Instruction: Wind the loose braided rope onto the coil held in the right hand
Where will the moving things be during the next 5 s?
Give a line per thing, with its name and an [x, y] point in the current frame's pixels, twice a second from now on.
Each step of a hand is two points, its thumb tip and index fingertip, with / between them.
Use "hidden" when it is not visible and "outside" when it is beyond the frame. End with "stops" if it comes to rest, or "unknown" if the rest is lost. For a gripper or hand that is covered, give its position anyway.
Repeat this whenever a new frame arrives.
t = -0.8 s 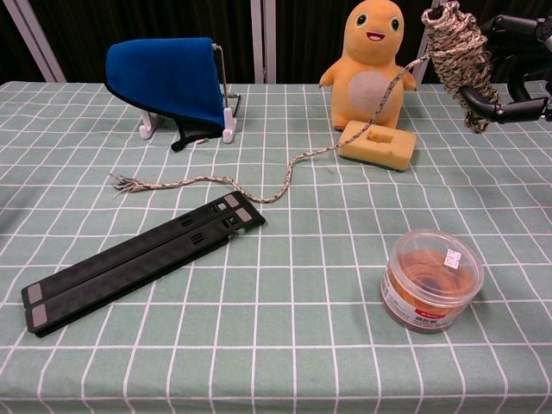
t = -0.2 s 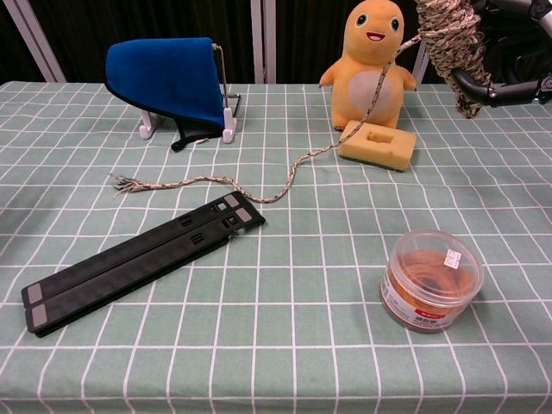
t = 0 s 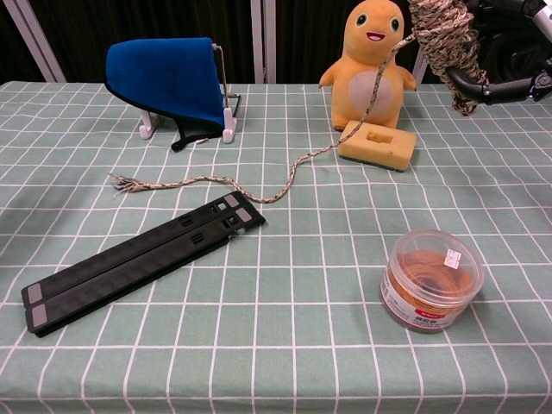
braided rope coil: [422, 63] [426, 60] [433, 60] [436, 60] [436, 61] [434, 63] [437, 61] [433, 56] [397, 42] [308, 35] [261, 41]
left robot hand: outside [84, 178]/[91, 149] [122, 188]/[126, 169] [128, 191]/[133, 172] [134, 192]/[139, 176] [136, 190]/[139, 178] [136, 180]/[136, 172] [136, 141]/[134, 134] [118, 43]/[113, 32] outside outside
right robot hand: [448, 70]/[461, 8] [453, 61]/[467, 2] [459, 61]/[473, 2] [462, 62]/[475, 2] [462, 64]/[476, 4] [460, 67]/[474, 6] [463, 64]/[476, 3] [459, 57]/[472, 1] [421, 34]/[433, 0] [326, 30]/[343, 0] [259, 42]/[273, 1]

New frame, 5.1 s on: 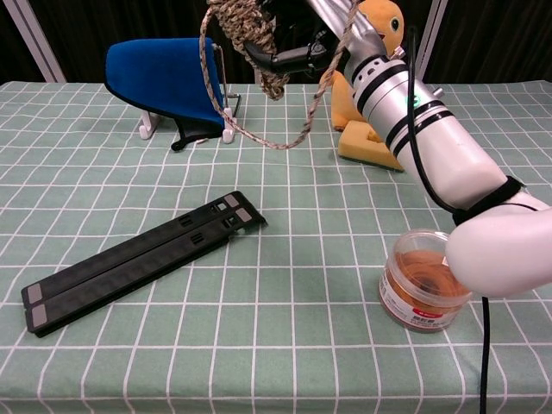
braided rope coil: [254, 43] [260, 50] [378, 13] [412, 3] [389, 9] [322, 17] [223, 29] [205, 32] [268, 22] [337, 9] [359, 3]
left robot hand: outside outside outside [62, 17]/[52, 5] outside outside outside outside outside [56, 3]/[45, 0] [63, 9]/[52, 3]
right robot hand: [247, 45]/[260, 2] [270, 65]/[285, 10] [385, 2]/[401, 0] [436, 0]/[453, 0] [406, 1]/[423, 0] [333, 6]/[350, 0] [226, 26]/[245, 0] [202, 38]/[223, 0] [265, 13]/[287, 0] outside outside

